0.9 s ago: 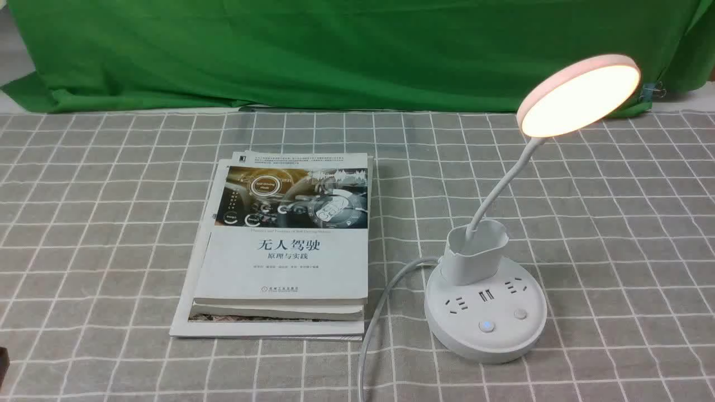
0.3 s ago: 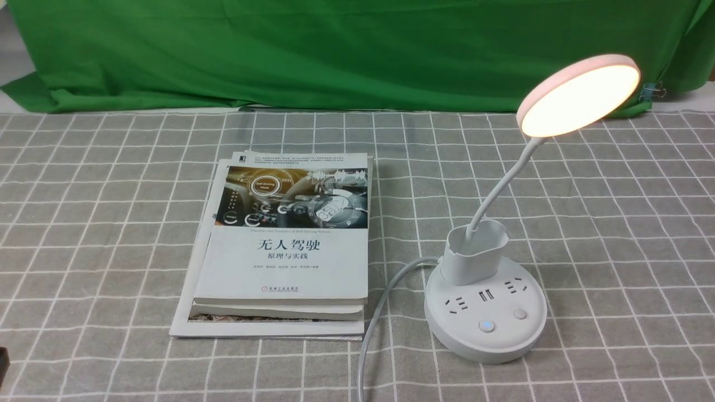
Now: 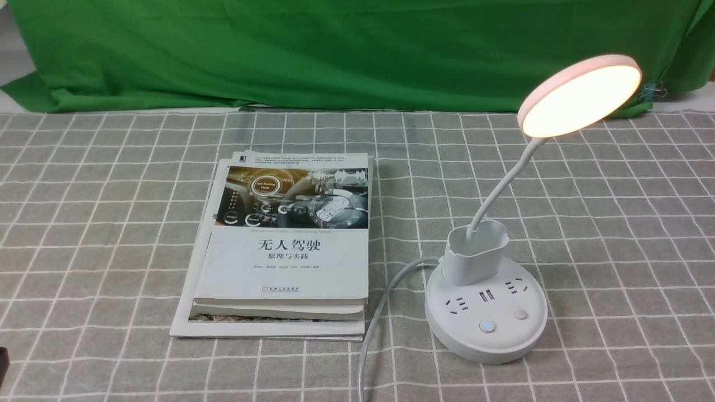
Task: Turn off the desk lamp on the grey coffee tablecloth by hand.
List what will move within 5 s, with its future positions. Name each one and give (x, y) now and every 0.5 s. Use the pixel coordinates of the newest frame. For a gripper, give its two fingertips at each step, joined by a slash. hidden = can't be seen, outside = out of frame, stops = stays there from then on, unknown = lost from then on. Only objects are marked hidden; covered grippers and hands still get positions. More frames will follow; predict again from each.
robot's right gripper: outside outside (680, 256)/(686, 256) (534, 288)/(538, 287) (526, 303)/(530, 302) (519, 309)/(523, 307) (517, 246)/(521, 245) (520, 252)/(525, 250) (527, 285)/(531, 284) (524, 283)/(527, 282) (517, 299)/(520, 298)

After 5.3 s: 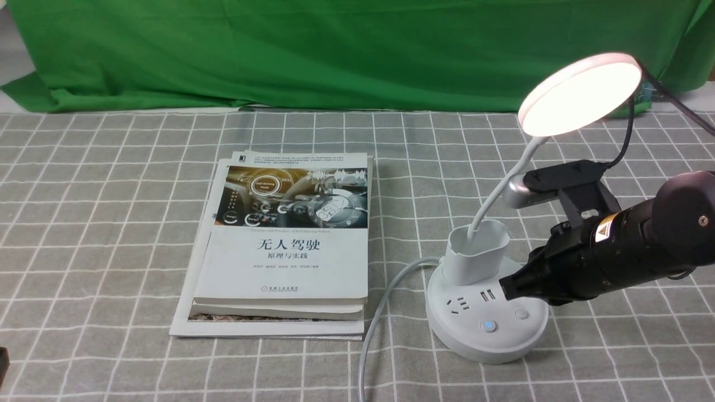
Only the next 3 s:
robot's right gripper: (525, 285)/(527, 284) (520, 305)/(523, 304) (572, 276)/(575, 275) (682, 314)/(686, 313) outside outside outside

